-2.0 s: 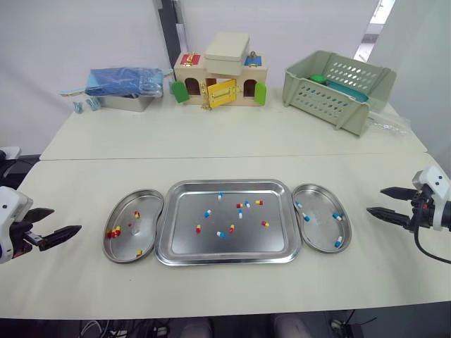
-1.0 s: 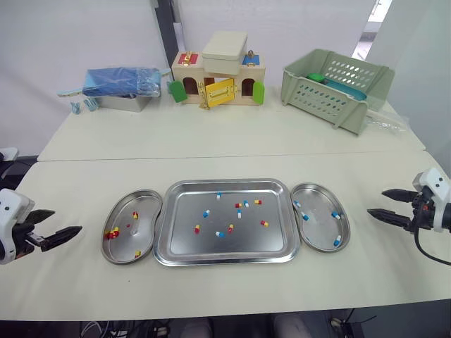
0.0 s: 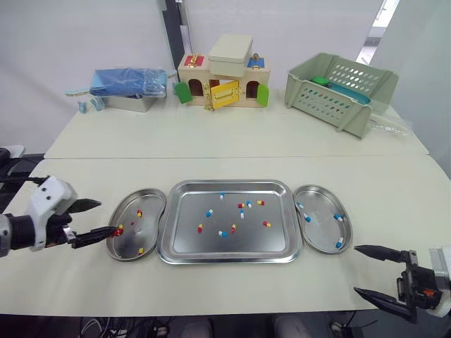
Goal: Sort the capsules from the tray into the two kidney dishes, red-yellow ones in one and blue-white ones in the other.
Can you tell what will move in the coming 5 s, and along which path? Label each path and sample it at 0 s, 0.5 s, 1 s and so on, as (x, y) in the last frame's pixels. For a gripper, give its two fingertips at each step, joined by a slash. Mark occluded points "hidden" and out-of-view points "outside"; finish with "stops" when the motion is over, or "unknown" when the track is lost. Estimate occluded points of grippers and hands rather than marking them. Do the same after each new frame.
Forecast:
red-yellow capsule: (200, 228) (204, 227) (203, 227) (203, 228) (204, 228) (204, 229) (204, 230) (196, 227) (172, 223) (152, 222) (148, 219)
left gripper: (101, 204)/(118, 228) (183, 211)/(186, 244) (208, 217)/(204, 246) (208, 219)/(205, 240) (206, 223)/(205, 236) (206, 224)/(205, 235) (206, 226)/(205, 234) (199, 223)/(198, 232) (174, 218)/(176, 228) (151, 213)/(158, 224) (122, 210)/(137, 226)
right gripper: (354, 247)/(353, 288) (339, 258)/(336, 301) (335, 257)/(330, 299) (335, 254)/(329, 295) (333, 253)/(326, 293) (332, 252)/(325, 292) (331, 251)/(323, 292) (329, 251)/(322, 293) (323, 253)/(319, 298) (315, 248)/(315, 293) (328, 238)/(326, 278)

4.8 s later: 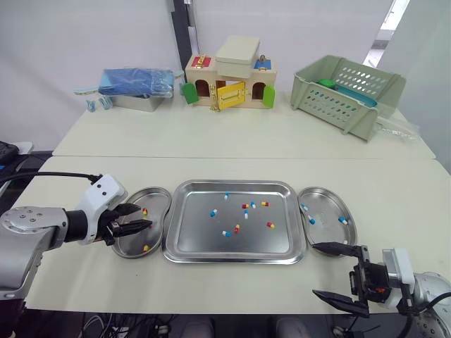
left gripper: (142, 208)/(153, 223) (100, 214)/(118, 229) (58, 220)/(83, 236) (74, 233)/(101, 255) (111, 250)/(137, 278) (148, 267)/(173, 302) (158, 268)/(184, 302) (157, 264)/(186, 295) (155, 264)/(184, 294) (154, 262)/(184, 292) (151, 260)/(183, 287)
right gripper: (311, 245)/(312, 290) (348, 230)/(342, 264) (384, 214)/(373, 238) (371, 205)/(362, 229) (341, 199)/(338, 226) (312, 193)/(313, 223) (259, 195)/(259, 219) (207, 201)/(204, 215) (207, 204)/(205, 215) (208, 209)/(206, 218) (207, 209)/(206, 214)

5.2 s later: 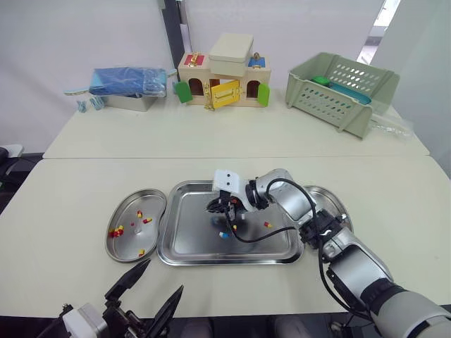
blue-white capsule: (209, 208) (228, 200) (299, 196) (333, 205) (338, 209) (337, 208) (337, 208) (337, 207) (340, 209) hidden (340, 209)
left gripper: (151, 258)/(183, 285) (156, 255)/(187, 284) (180, 260)/(202, 306) (186, 265)/(199, 317) (181, 263)/(197, 311) (128, 242)/(148, 281) (74, 222)/(99, 250) (45, 214)/(71, 239) (114, 258)/(128, 305) (149, 276)/(162, 329) (154, 272)/(170, 322)
right gripper: (207, 206)/(206, 210) (226, 199)/(226, 202) (297, 194)/(297, 198) (330, 204)/(330, 206) (337, 197)/(327, 220) (355, 201)/(345, 223) (374, 204)/(364, 226) (383, 206)/(375, 228) (358, 199)/(356, 226) (282, 202)/(279, 233) (229, 214)/(224, 237)

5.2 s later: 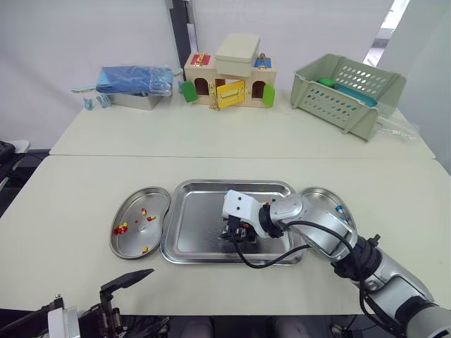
blue-white capsule: hidden (225, 234) (223, 236) (306, 223) (331, 225) (329, 229) (325, 230) (322, 228) (321, 228) (321, 228) hidden
left gripper: (154, 270)/(170, 318) (156, 270)/(171, 318) (160, 268)/(174, 317) (179, 269)/(191, 323) (184, 267)/(195, 322) (183, 268)/(193, 322) (173, 265)/(186, 316) (103, 228)/(125, 255) (70, 215)/(96, 234) (49, 211)/(78, 227) (81, 227)/(111, 248)
right gripper: (223, 219)/(218, 237) (224, 230)/(223, 238) (221, 233)/(221, 237) (305, 221)/(304, 225) (330, 223)/(329, 227) (332, 222)/(332, 232) (339, 206)/(336, 232) (374, 205)/(367, 231) (387, 207)/(378, 232) (392, 209)/(382, 233) (334, 201)/(326, 223)

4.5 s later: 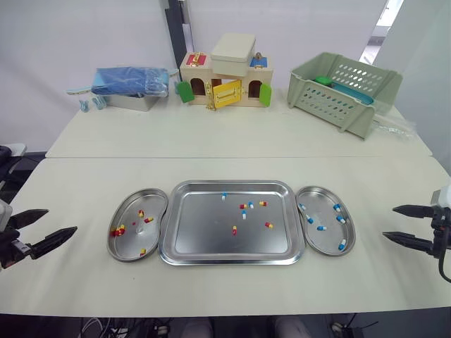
blue-white capsule: (224, 196) (223, 196) (222, 196) (221, 196) (221, 197) (221, 197) (221, 198) (221, 198) (221, 199) (268, 207) (327, 216)
left gripper: (49, 211)/(78, 227) (81, 227)/(111, 248) (113, 243)/(144, 269) (144, 260)/(177, 290) (146, 257)/(178, 286) (147, 253)/(180, 281) (147, 252)/(180, 280) (147, 253)/(180, 281) (147, 253)/(180, 282) (169, 257)/(193, 298) (196, 262)/(210, 318)
right gripper: (392, 209)/(382, 233) (334, 201)/(326, 223) (277, 194)/(270, 213) (219, 186)/(214, 203) (219, 189)/(214, 204) (219, 191)/(215, 205) (219, 193)/(216, 205) (220, 195)/(217, 204) (220, 196)/(218, 204) (267, 203)/(265, 211) (325, 212)/(323, 220)

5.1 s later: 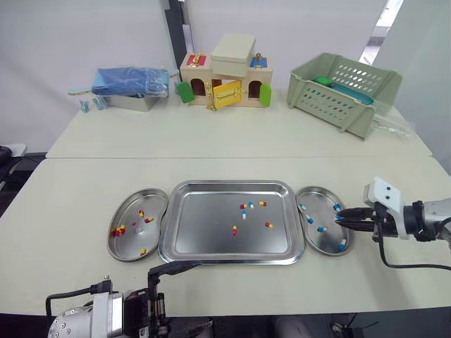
left gripper: (202, 263)/(213, 322) (198, 261)/(211, 317) (195, 258)/(209, 311) (195, 254)/(210, 305) (170, 234)/(192, 274) (112, 222)/(137, 251) (46, 212)/(74, 232) (50, 212)/(75, 232) (138, 206)/(149, 235) (199, 211)/(202, 243) (229, 216)/(229, 249)
right gripper: (337, 213)/(335, 222) (337, 214)/(335, 223) (335, 214)/(333, 222) (335, 206)/(330, 230) (349, 199)/(342, 226) (366, 202)/(359, 227) (383, 206)/(376, 230) (385, 211)/(378, 237) (345, 241)/(347, 281) (332, 249)/(332, 292) (329, 249)/(326, 292)

